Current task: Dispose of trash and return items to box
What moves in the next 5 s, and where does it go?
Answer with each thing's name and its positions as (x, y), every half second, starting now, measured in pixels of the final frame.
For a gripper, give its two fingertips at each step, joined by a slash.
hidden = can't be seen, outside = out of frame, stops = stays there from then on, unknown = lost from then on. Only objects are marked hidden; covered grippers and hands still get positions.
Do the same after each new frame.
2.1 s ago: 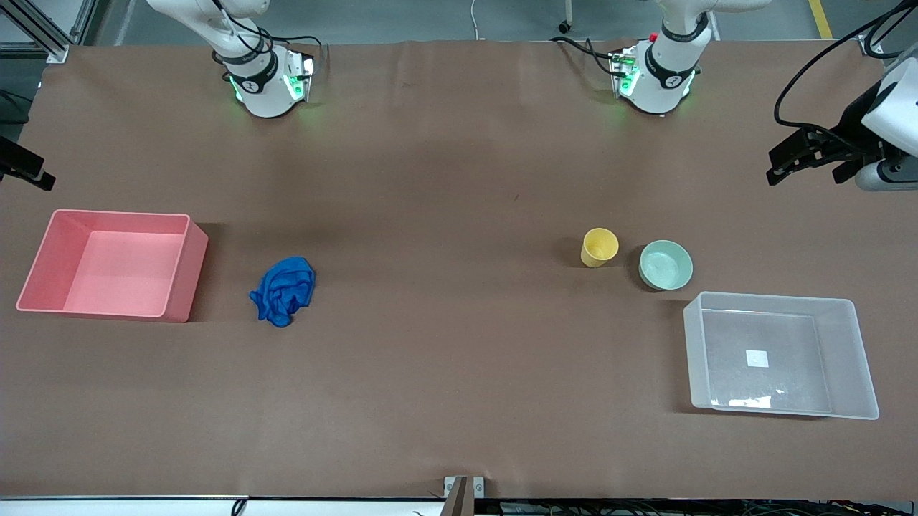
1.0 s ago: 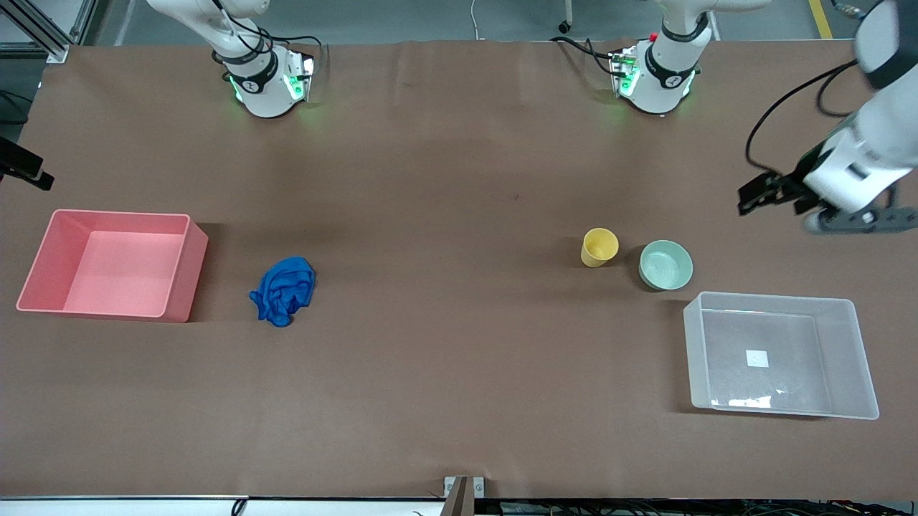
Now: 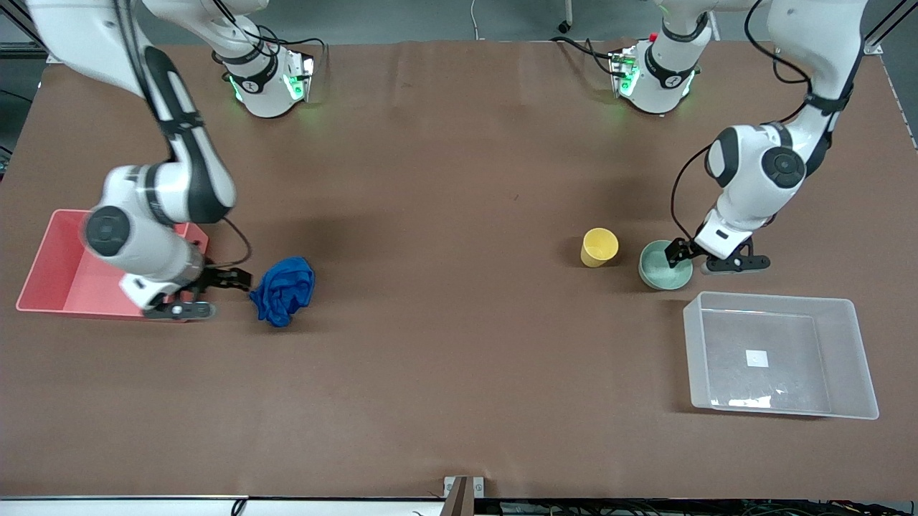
crumpled blue cloth: (284, 291) (284, 291) (282, 291) (215, 269) (128, 240) (125, 247) (148, 266) stops
mint green bowl: (666, 265) (666, 265) (673, 260) (714, 289) (764, 328) (760, 351) (750, 351) stops
robot's left gripper: (672, 265)/(708, 263) (672, 274)/(693, 272) (691, 267)/(692, 267) (728, 262)/(730, 262) (786, 327)/(788, 327) (780, 354)/(782, 354) (771, 355)/(778, 355) (781, 346)/(820, 350) (745, 286)/(792, 295) (657, 240)/(698, 254) (609, 241)/(647, 254)
robot's right gripper: (203, 289)/(244, 287) (256, 301)/(294, 300) (266, 302)/(288, 303) (253, 291)/(259, 292) (116, 252)/(121, 252) (105, 257)/(110, 257) (117, 265)/(139, 264) (54, 253)/(103, 251) (60, 218)/(114, 226) outside/(39, 178) outside/(47, 179)

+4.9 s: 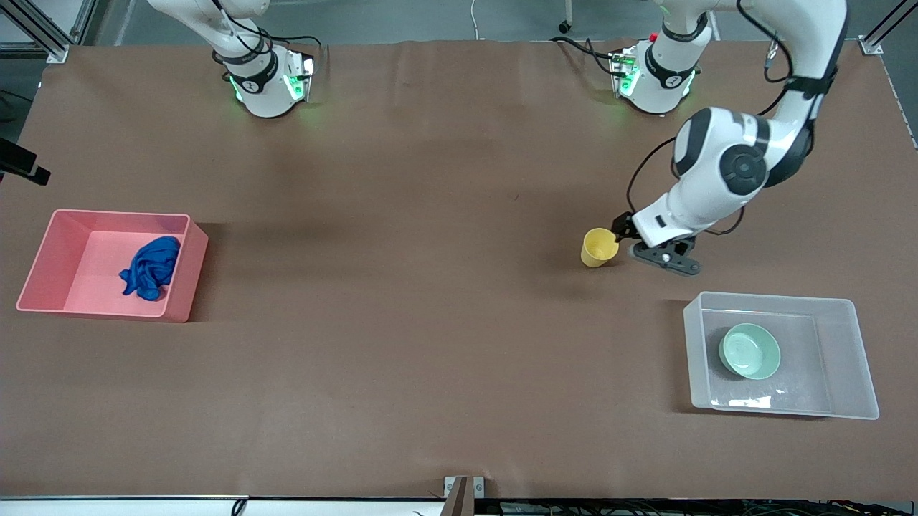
yellow cup: (600, 247) (600, 247) (602, 247) (641, 263) (727, 303) (756, 333) (760, 344) stops
robot's left gripper: (617, 240)/(656, 253) (599, 244)/(626, 254) (607, 251)/(610, 252) (650, 261)/(651, 262) (745, 312)/(747, 312) (773, 337)/(775, 337) (769, 347)/(783, 348) (794, 339)/(846, 345) (795, 247)/(854, 252) (791, 185)/(855, 191) (787, 192)/(848, 193)

